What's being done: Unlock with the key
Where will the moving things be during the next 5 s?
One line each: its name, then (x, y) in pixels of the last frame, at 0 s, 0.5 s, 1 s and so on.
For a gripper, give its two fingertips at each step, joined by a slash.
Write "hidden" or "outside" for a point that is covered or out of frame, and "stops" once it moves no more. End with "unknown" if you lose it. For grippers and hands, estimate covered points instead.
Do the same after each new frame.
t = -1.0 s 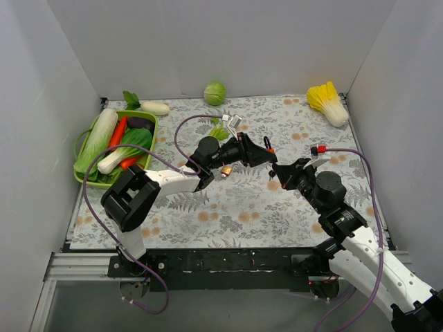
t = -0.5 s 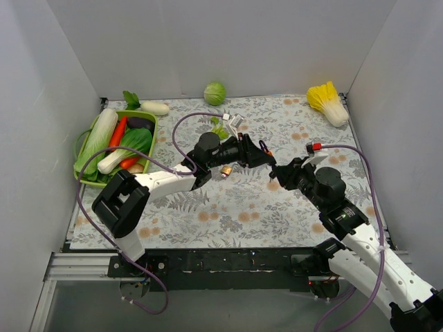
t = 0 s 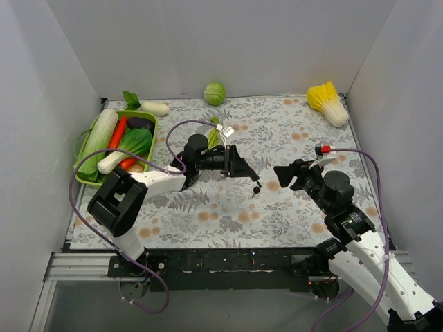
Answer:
orange and black padlock: (250, 172) (242, 189) (240, 200) (242, 206) (243, 208) (243, 208) (242, 209) (243, 206) (246, 197) (248, 188) (245, 189)
black-headed keys on a ring: (257, 189) (248, 209) (241, 221) (241, 228) (242, 230) (242, 230) (242, 231) (241, 228) (243, 216) (245, 204) (238, 204)
robot's left gripper: (253, 173)/(256, 174) (247, 191)/(245, 195) (244, 203)/(240, 207) (247, 210)/(242, 214) (247, 211)/(242, 215) (247, 211)/(242, 215) (247, 212)/(241, 216) (247, 211)/(242, 214) (249, 197)/(249, 201) (246, 185)/(251, 190) (242, 183)/(249, 188)
robot's right gripper: (275, 167)/(288, 165) (257, 171)/(267, 161) (246, 186)/(249, 172) (243, 193)/(242, 178) (241, 201)/(238, 186) (239, 201)/(236, 189) (239, 197)/(238, 194) (242, 193)/(242, 193) (249, 182)/(249, 182) (253, 175)/(253, 175) (254, 175)/(254, 175)

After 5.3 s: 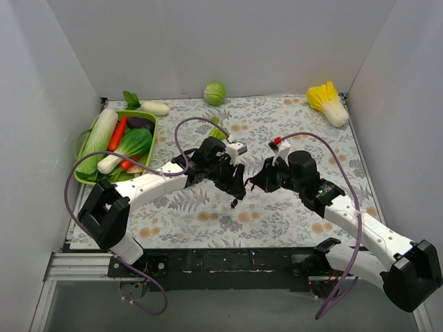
orange and black padlock: (243, 190) (245, 193) (249, 190) (253, 186) (250, 180) (248, 175) stops
black-headed keys on a ring: (234, 204) (234, 212) (239, 207) (244, 201) (243, 197) (242, 193) stops
robot's left gripper: (237, 187)/(244, 192) (237, 194)/(245, 197) (244, 190)/(253, 192) (238, 177)/(256, 181) (230, 154)/(250, 159) (200, 148)/(219, 151) (193, 148)/(212, 151) (189, 148)/(208, 150) (162, 147)/(179, 139) (148, 133)/(167, 128) (148, 130)/(167, 128)
robot's right gripper: (252, 179)/(252, 179) (254, 185)/(254, 185) (262, 181)/(262, 181) (265, 179)/(265, 179) (262, 175)/(262, 175) (258, 166)/(258, 166) (256, 169)/(260, 167) (258, 166)/(266, 163) (284, 156)/(294, 155) (310, 143)/(321, 143) (310, 146)/(322, 146)

